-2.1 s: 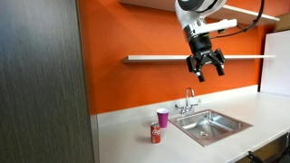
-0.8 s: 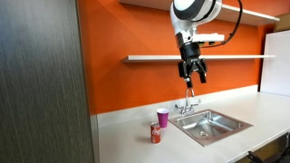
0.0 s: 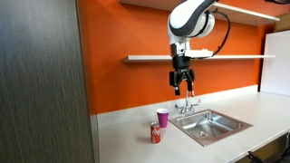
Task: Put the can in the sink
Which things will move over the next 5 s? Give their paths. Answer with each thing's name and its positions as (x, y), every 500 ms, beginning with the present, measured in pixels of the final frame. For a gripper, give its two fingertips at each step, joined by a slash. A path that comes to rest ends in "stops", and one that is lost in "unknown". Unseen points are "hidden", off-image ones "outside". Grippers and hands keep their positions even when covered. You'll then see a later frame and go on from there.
gripper: (189, 91)/(179, 95) (183, 100)/(173, 105) (178, 107)/(168, 112) (172, 112)/(163, 118) (168, 117)/(158, 123) (166, 122)/(156, 127) (164, 124)/(155, 129) (163, 125)/(153, 130) (162, 126)/(152, 131) stops

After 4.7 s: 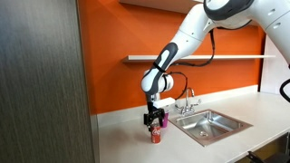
red Coca-Cola can: (155, 133) (155, 133) (156, 132) (157, 130) (159, 124) (169, 119) (181, 116) (193, 116) (205, 115) stops
gripper: (161, 126)/(151, 131) (161, 126)/(151, 131) (159, 128)/(152, 131) (160, 126)/(153, 130) (162, 120)/(155, 122) (170, 114)/(162, 117) (185, 113)/(176, 115) (200, 113)/(190, 114) (210, 112)/(200, 112) stops

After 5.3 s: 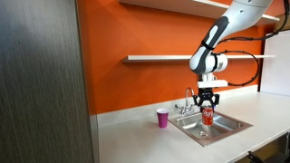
red Coca-Cola can: (208, 115) (208, 117) (206, 118) (204, 119) (202, 123) (201, 126) (201, 129) (201, 131) (201, 133) stops
gripper: (212, 112)/(202, 113) (213, 113)/(203, 114) (211, 114)/(201, 115) (208, 116)/(199, 116) (207, 119)/(198, 119) (206, 123)/(197, 123) (205, 128)/(197, 128) (206, 130)/(197, 130) (206, 131)/(197, 131) stops

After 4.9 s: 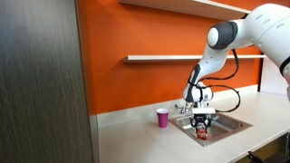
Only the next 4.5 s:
gripper: (206, 133)/(197, 133) (206, 134)/(197, 134) (206, 134)/(197, 134) (207, 134)/(197, 134) (208, 133)/(195, 133) (208, 131)/(196, 131) (209, 128)/(196, 128) (210, 123)/(197, 123) (210, 122)/(196, 123) (213, 125)/(199, 127)

